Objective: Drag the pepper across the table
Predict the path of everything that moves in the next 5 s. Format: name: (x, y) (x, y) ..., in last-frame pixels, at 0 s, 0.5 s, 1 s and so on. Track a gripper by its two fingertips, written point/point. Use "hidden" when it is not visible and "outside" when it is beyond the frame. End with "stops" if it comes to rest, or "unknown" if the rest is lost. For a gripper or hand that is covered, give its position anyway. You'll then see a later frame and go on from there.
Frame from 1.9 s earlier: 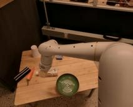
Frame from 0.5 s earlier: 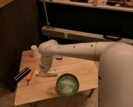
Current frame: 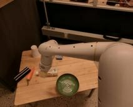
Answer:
robot's right gripper: (42, 77)/(43, 75) (43, 75)/(44, 74) (43, 72)/(44, 71) (45, 71)/(46, 70) (42, 71)/(43, 70) (36, 72)/(38, 71) (30, 72)/(31, 72) (27, 75)/(32, 71) (22, 77)/(34, 70) stops

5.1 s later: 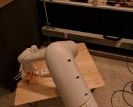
orange pepper: (30, 75) (31, 75) (32, 74) (34, 73) (36, 73) (39, 73) (41, 72) (43, 72) (45, 71) (47, 71) (49, 70)
white labeled bottle: (47, 73) (47, 73) (47, 72) (48, 72) (51, 71) (52, 71) (54, 71) (56, 70) (57, 70) (59, 70) (62, 69)
robot's right gripper: (22, 78)/(35, 70) (26, 77)/(33, 73) (30, 75)/(30, 74) (33, 73)/(34, 73) (35, 73)/(36, 73) (38, 72)/(39, 72) (40, 71)/(41, 71) (42, 71)/(43, 70) (44, 70)/(45, 70) (46, 69)/(47, 69) (48, 69)/(49, 69)

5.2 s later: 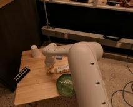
orange pepper: (50, 70) (51, 70) (54, 70) (56, 69) (58, 69) (60, 68) (62, 68) (65, 68) (67, 67) (69, 67) (70, 67)
white labeled bottle: (62, 69) (64, 69) (66, 69) (69, 68) (71, 68) (72, 68) (74, 68) (75, 68) (76, 68) (77, 68) (78, 68)
robot's right gripper: (49, 69)/(50, 69) (51, 68)/(52, 68) (53, 68)/(54, 68) (55, 68)/(56, 68) (57, 68)/(58, 68) (59, 68)/(59, 67) (61, 67)/(62, 67) (63, 66)/(64, 66) (65, 66)/(66, 66) (67, 66)/(68, 66) (69, 67)/(69, 66)

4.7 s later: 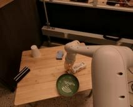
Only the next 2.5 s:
orange pepper: (69, 67) (71, 67) (73, 67) (75, 67) (77, 68) (79, 68)
white labeled bottle: (78, 68) (79, 68) (81, 69) (82, 70) (83, 70) (84, 71)
robot's right gripper: (68, 66)/(68, 66) (69, 67)/(70, 67) (71, 67)/(72, 67) (73, 67)/(74, 67) (75, 67)/(76, 67) (77, 68)/(78, 67)

